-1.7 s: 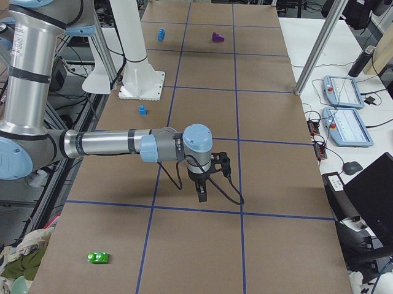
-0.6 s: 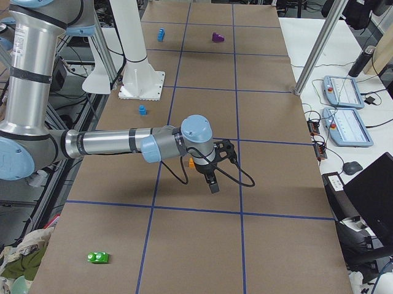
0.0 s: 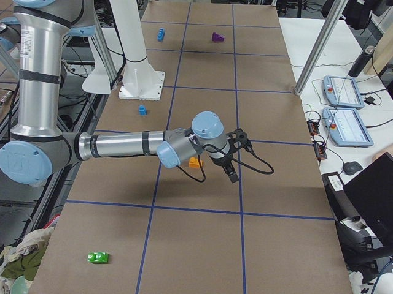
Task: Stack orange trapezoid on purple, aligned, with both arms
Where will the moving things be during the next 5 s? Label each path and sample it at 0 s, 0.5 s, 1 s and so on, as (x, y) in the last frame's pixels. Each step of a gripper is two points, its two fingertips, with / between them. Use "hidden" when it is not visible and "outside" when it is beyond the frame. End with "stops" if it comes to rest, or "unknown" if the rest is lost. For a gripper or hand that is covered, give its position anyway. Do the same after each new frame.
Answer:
purple trapezoid block: (218, 38) (218, 38) (218, 38) (218, 38) (218, 38) (218, 38) (220, 40) (222, 55) (220, 69) (216, 78) (214, 83)
robot's left gripper: outside outside/(224, 2) (222, 18)/(221, 24) (218, 30)/(217, 36) (216, 35)/(215, 40) (216, 38)/(216, 40) (219, 38)/(218, 40) (221, 51)/(220, 53) (219, 70)/(219, 73) (212, 78)/(212, 81) (211, 84)/(210, 87)
robot's right gripper: (224, 162)/(234, 179) (228, 150)/(239, 165) (228, 142)/(238, 157) stops

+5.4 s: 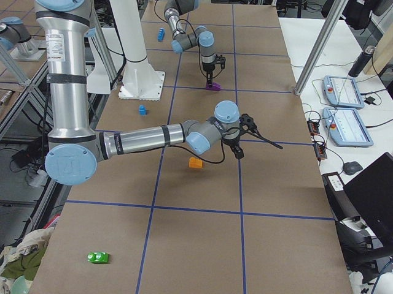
orange trapezoid block: (196, 163) (196, 163) (196, 163) (196, 163) (196, 163) (196, 163) (196, 163) (197, 162) (199, 157) (201, 153) (207, 131)
robot's left gripper: (210, 85)/(210, 88) (210, 85)/(210, 88) (210, 85)/(209, 88) (211, 79)/(210, 87) (214, 51)/(210, 59) (223, 23)/(217, 30) (227, 11)/(221, 17) (227, 11)/(221, 17) (227, 11)/(221, 17) (226, 11)/(220, 17) (223, 11)/(217, 17)
robot's right gripper: (228, 141)/(238, 156) (228, 141)/(238, 156) (228, 141)/(238, 156) (227, 141)/(237, 157) (221, 143)/(227, 159) (210, 153)/(211, 170) (204, 157)/(204, 173) (196, 156)/(197, 170) (192, 160)/(192, 166) (193, 157)/(194, 162) (206, 133)/(207, 138)

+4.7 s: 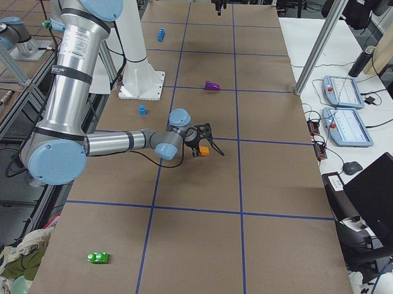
orange trapezoid block: (202, 151) (212, 113) (217, 85) (214, 77) (212, 76) (211, 78) stops
robot's left gripper: (225, 11)/(219, 17) (221, 10)/(216, 16) (220, 5)/(217, 11) stops
robot's right gripper: (198, 149)/(199, 155) (213, 114)/(213, 119) (213, 81)/(213, 85) (210, 72)/(210, 76) (208, 75)/(208, 79) (208, 78)/(208, 82) stops

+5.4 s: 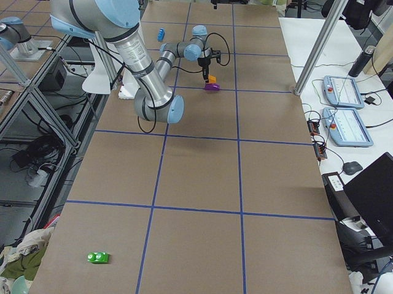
robot's right gripper: (207, 80)/(207, 83) (208, 77)/(208, 80) (208, 77)/(208, 80) (209, 79)/(209, 82) (209, 80)/(209, 84) (210, 82)/(210, 86) (210, 80)/(210, 83) (211, 75)/(211, 79) (217, 76)/(215, 80) (215, 77)/(213, 81) (211, 80)/(209, 83)

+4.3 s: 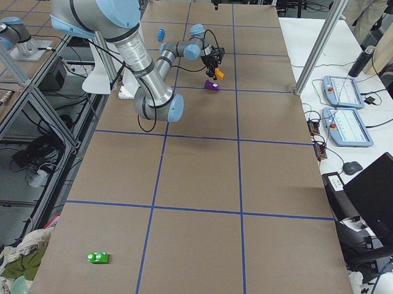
orange trapezoid block: (219, 74) (215, 76) (212, 77) (211, 78) (210, 79) stops
robot's right gripper: (217, 77)/(215, 80) (211, 79)/(210, 82) (211, 81)/(209, 84) (210, 82)/(209, 85) (209, 83)/(208, 86) (208, 84)/(207, 87) (208, 84)/(207, 88) (208, 79)/(205, 87) (207, 66)/(204, 75) (221, 65)/(220, 75) (230, 91)/(234, 103)

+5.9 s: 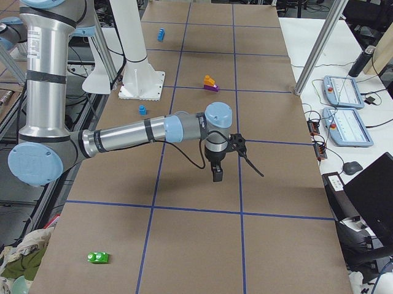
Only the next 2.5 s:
robot's right gripper: (211, 161)/(216, 180) (201, 176)/(204, 195) stops

